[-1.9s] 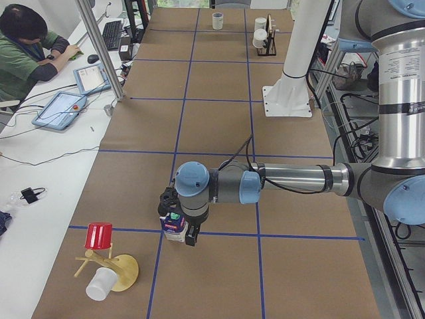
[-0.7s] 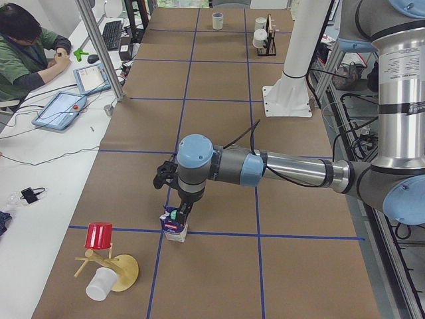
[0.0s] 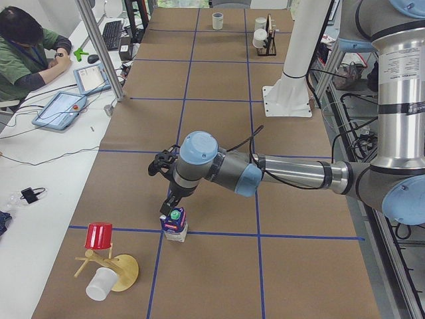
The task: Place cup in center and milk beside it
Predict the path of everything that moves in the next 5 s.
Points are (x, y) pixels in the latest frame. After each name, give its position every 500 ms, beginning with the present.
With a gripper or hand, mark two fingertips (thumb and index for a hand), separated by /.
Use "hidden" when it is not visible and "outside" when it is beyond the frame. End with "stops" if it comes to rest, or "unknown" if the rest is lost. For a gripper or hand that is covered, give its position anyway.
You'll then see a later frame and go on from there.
white mug: (218, 21) (218, 21) (218, 21) (218, 21) (218, 21) (218, 21) (218, 21) (208, 20) (196, 19) (199, 38) (204, 61)
robot's right gripper: (211, 6)/outside (216, 13)/(214, 7) (217, 15)/(215, 10) (216, 14)/(216, 13) (215, 14)/(215, 13) (215, 15)/(214, 11) (216, 17)/(215, 13) (212, 15)/(212, 15) (196, 12)/(196, 12) (185, 25)/(185, 25) (189, 54)/(189, 54)

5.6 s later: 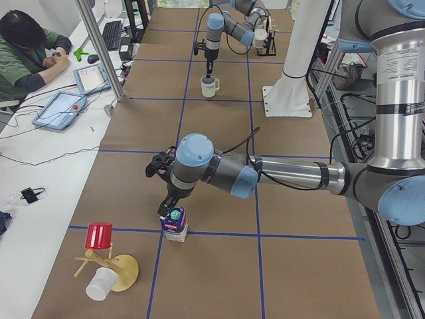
white mug: (209, 86) (212, 89) (215, 91) (217, 93) stops
blue and white milk carton: (175, 225) (175, 225) (175, 225) (175, 225) (175, 225) (175, 225) (175, 225) (175, 225) (175, 225) (175, 225) (178, 199)
robot's left gripper: (165, 213)/(180, 193) (165, 213)/(180, 193) (165, 214)/(180, 194) (164, 213)/(180, 194) (162, 210)/(178, 191) (162, 216)/(177, 196) (165, 223)/(178, 202) (167, 224)/(179, 203) (166, 226)/(177, 207) (169, 221)/(175, 211) (168, 208)/(174, 198)
robot's right gripper: (207, 78)/(207, 77) (216, 85)/(216, 84) (213, 83)/(213, 79) (194, 63)/(194, 55) (183, 28)/(181, 21) (200, 11)/(198, 5) (213, 5)/outside stops

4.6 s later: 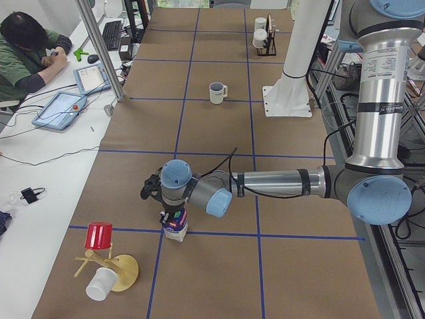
blue and white milk carton: (175, 225) (179, 192) (183, 159) (190, 132) (201, 116) (212, 99) stops
human hand on the right: (46, 58)/(42, 62) (46, 58)/(42, 62) (45, 58)/(42, 62) (45, 58)/(42, 62) (45, 58)/(42, 62) (45, 58)/(42, 62) (45, 58)/(42, 63) (46, 58)/(43, 63) (46, 58)/(43, 63) (47, 59)/(44, 63) (53, 60)/(53, 64)
robot's left gripper: (169, 220)/(175, 210) (168, 202)/(173, 191) (178, 160)/(180, 152) (186, 124)/(187, 117) (203, 99)/(203, 93) (211, 92)/(211, 86) (213, 92)/(213, 86) (212, 94)/(214, 83) (207, 91)/(210, 80) (185, 110)/(193, 99) (180, 156)/(188, 142)

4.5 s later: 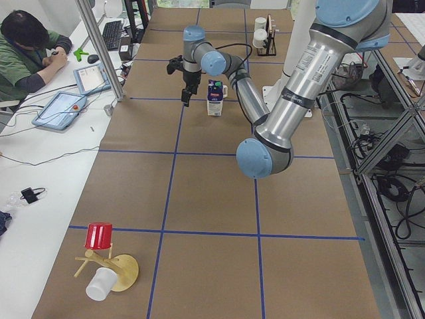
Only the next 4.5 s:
human hand on the left: (58, 54)/(64, 53) (56, 52)/(61, 52) (53, 49)/(58, 51) stops
human hand on the right: (46, 58)/(43, 63) (53, 59)/(53, 64) (59, 60)/(62, 65) (64, 61)/(69, 65) stops
robot's left gripper: (186, 108)/(194, 96) (180, 153)/(188, 139) (180, 208)/(189, 189) (189, 235)/(198, 212) (188, 233)/(197, 210) (186, 232)/(196, 210) (186, 232)/(196, 209) (186, 232)/(196, 210) stops

